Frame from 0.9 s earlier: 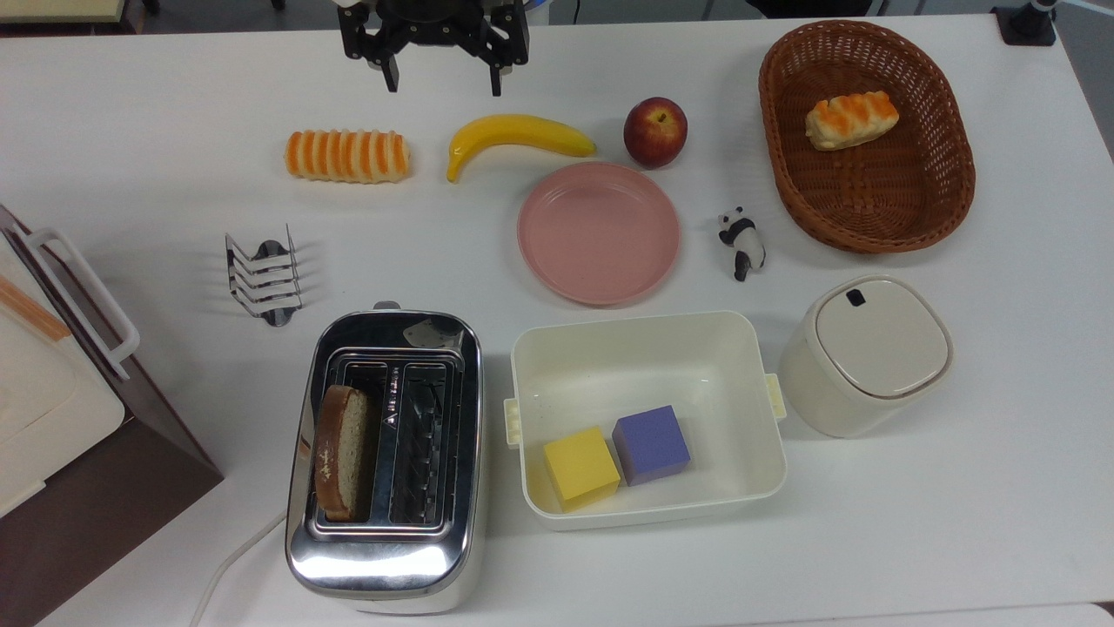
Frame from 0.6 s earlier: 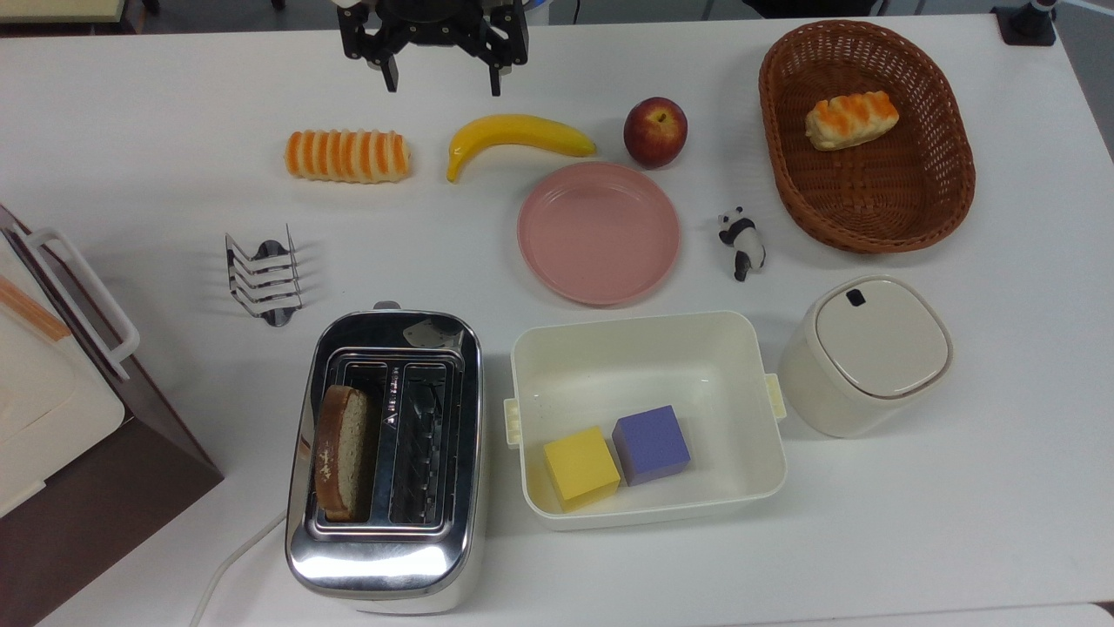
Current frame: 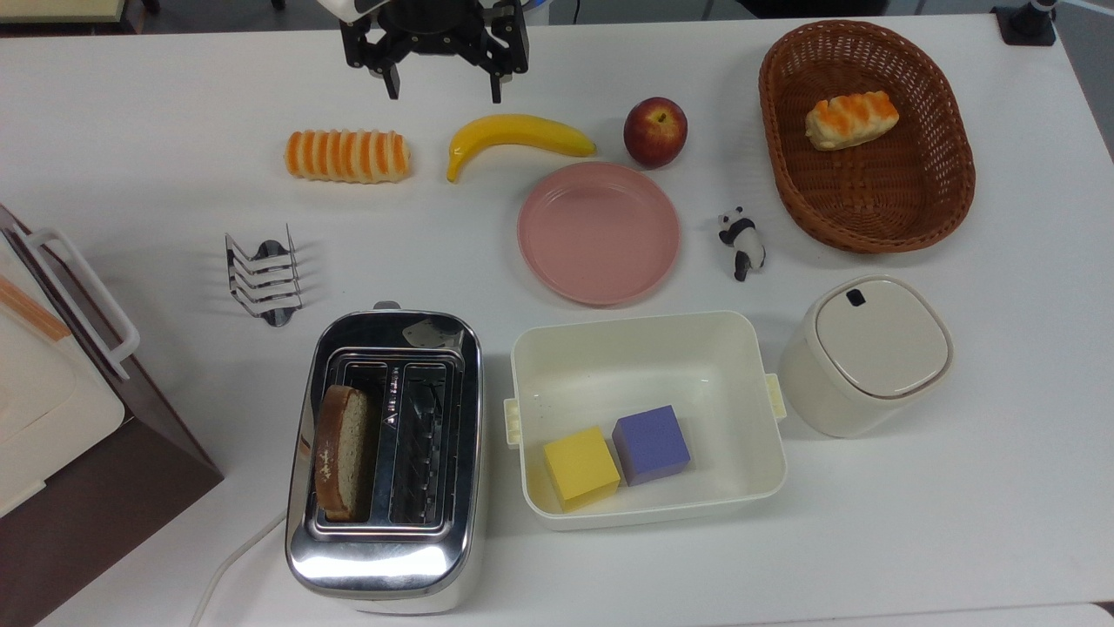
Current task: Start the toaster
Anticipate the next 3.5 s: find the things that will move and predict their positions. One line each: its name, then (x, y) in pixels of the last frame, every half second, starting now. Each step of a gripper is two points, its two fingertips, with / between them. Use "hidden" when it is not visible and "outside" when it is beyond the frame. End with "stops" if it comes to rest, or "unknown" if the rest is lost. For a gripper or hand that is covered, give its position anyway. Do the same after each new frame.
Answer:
gripper: (401, 94)/(494, 97) (403, 108)/(495, 111) (409, 139)/(482, 141) (434, 199)/(436, 199) (387, 276)/(387, 276) (386, 313)/(387, 313) (391, 329)/(392, 329) (372, 281)/(373, 281)

